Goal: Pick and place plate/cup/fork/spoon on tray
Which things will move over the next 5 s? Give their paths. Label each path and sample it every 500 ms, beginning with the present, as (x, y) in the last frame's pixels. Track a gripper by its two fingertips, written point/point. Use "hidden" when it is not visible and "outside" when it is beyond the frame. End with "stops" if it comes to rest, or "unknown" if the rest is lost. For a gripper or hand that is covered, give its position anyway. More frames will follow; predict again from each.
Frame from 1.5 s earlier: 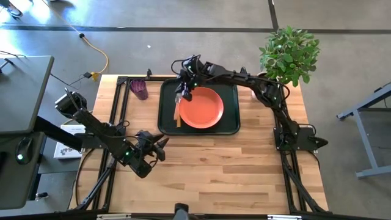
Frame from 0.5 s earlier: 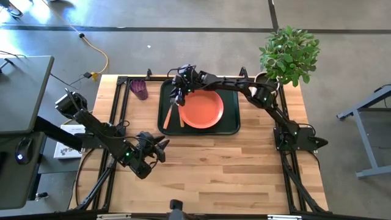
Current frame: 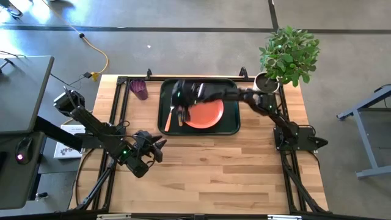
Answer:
robot's left gripper: (163, 137)/(166, 140) (159, 134)/(163, 138) (159, 132)/(164, 136) (159, 129)/(163, 134) (158, 130)/(162, 134) (151, 123)/(155, 129) (148, 112)/(152, 118) (150, 113)/(154, 118) (151, 109)/(156, 113) (151, 100)/(157, 104) (146, 102)/(152, 105)
robot's right gripper: (176, 112)/(177, 104) (177, 123)/(177, 121) (180, 123)/(180, 123) (179, 129)/(179, 129) (171, 123)/(171, 123) (156, 109)/(156, 109) (149, 98)/(151, 91) (144, 92)/(147, 84) (149, 74)/(154, 70) (147, 83)/(150, 79) (149, 80)/(149, 80)

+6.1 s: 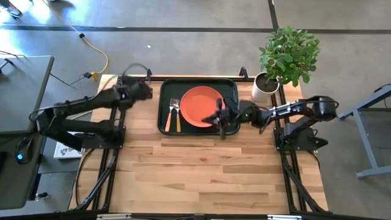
purple plastic cup: (139, 89) (139, 89) (139, 89) (140, 90) (144, 93) (147, 92) (149, 90) (151, 88) (151, 88) (151, 87) (142, 87)
robot's left gripper: (133, 85)/(140, 86) (135, 77)/(141, 77) (132, 80)/(137, 81) (131, 79)/(137, 81) (134, 84)/(137, 85) (139, 85)/(140, 86) (144, 84)/(146, 85) (143, 78)/(145, 80) (139, 78)/(145, 81) (141, 85)/(145, 86) (137, 84)/(137, 84)
robot's right gripper: (201, 120)/(201, 120) (207, 135)/(207, 130) (209, 147)/(208, 141) (209, 147)/(209, 141) (210, 146)/(210, 139) (210, 146)/(210, 139) (209, 145)/(210, 139) (209, 144)/(209, 138) (211, 145)/(211, 139) (210, 145)/(211, 139) (216, 147)/(216, 141)

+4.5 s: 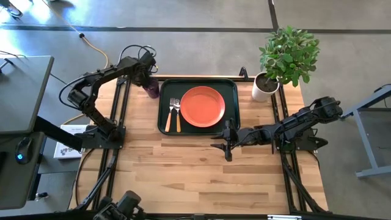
purple plastic cup: (151, 87) (142, 87) (177, 114) (206, 144) (222, 150) (234, 159) (225, 158) (226, 159) stops
robot's left gripper: (141, 85)/(145, 86) (137, 84)/(137, 84) (169, 106)/(169, 106) (202, 135)/(202, 135) (219, 141)/(219, 141) (231, 148)/(231, 149) (226, 149)/(226, 149) (228, 150)/(227, 152) (233, 149)/(233, 153) (235, 141)/(235, 146) (212, 134)/(212, 139)
robot's right gripper: (210, 145)/(211, 139) (216, 147)/(216, 141) (229, 138)/(232, 133) (245, 154)/(247, 149) (261, 156)/(265, 152) (264, 159)/(268, 155) (261, 159)/(265, 154) (258, 157)/(262, 152) (252, 151)/(255, 147) (246, 147)/(249, 142) (231, 150)/(233, 144)

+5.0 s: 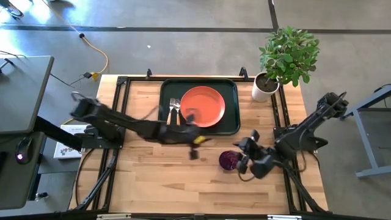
purple plastic cup: (229, 161) (229, 161) (229, 161) (229, 161) (229, 123) (229, 85) (231, 87) stops
robot's left gripper: (212, 134)/(212, 139) (182, 132)/(182, 137) (181, 131)/(182, 135) (181, 130)/(181, 134) (179, 125)/(180, 129) (176, 126)/(178, 130) (176, 124)/(178, 128) (177, 121)/(179, 125) (176, 120)/(178, 124) (176, 121)/(178, 125) (177, 127)/(176, 129)
robot's right gripper: (231, 150)/(233, 144) (229, 146)/(231, 140) (230, 152)/(231, 146) (229, 155)/(229, 151) (228, 116)/(228, 116) (235, 78)/(235, 78) (233, 85)/(233, 85) (231, 86)/(232, 85) (230, 85)/(233, 81) (225, 90)/(228, 85) (221, 124)/(223, 119)

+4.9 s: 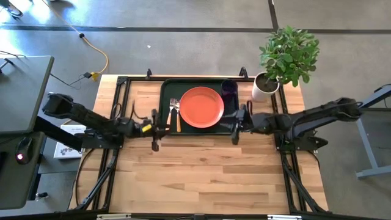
robot's left gripper: (174, 127)/(175, 129) (170, 114)/(170, 114) (160, 110)/(160, 110) (156, 107)/(156, 107) (153, 107)/(153, 107) (154, 112)/(154, 112) stops
robot's right gripper: (219, 122)/(220, 116) (226, 123)/(227, 119) (239, 117)/(239, 117) (246, 115)/(246, 115) (248, 121)/(248, 121) (247, 123)/(247, 123) stops

